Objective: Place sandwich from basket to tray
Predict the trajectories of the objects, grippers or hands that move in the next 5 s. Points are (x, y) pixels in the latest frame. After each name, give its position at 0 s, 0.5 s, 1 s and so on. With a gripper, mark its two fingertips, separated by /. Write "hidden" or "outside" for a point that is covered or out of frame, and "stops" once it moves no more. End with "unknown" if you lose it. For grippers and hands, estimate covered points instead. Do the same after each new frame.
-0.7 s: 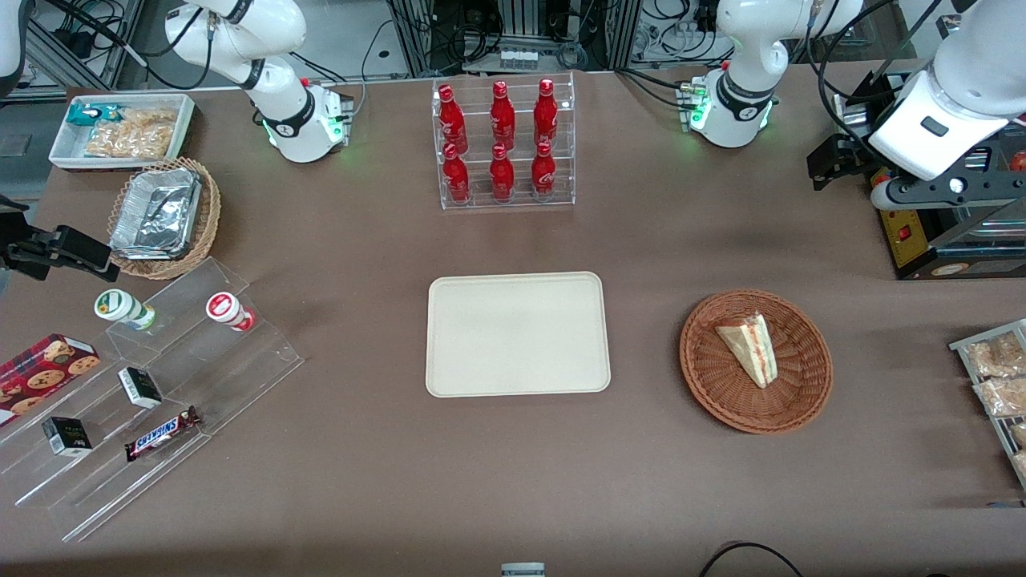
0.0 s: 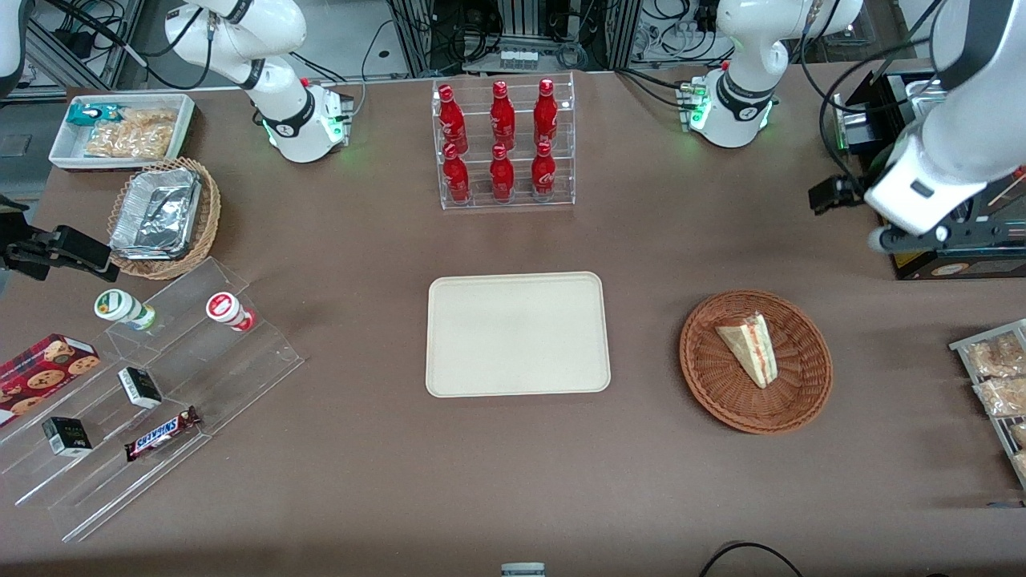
triangular sandwich: (749, 348) (749, 348) (749, 348) (749, 348) (742, 345) (726, 338) (715, 333) hidden hidden hidden (531, 317)
gripper: (818, 210)/(884, 204) (803, 288)/(855, 277) (766, 336)/(804, 314) (753, 359)/(787, 335) (739, 362)/(770, 340) (742, 350)/(754, 344) (679, 325)/(686, 324) (588, 300)/(595, 300) (539, 308)/(546, 307) (525, 329)/(554, 325) (584, 355)/(632, 340)

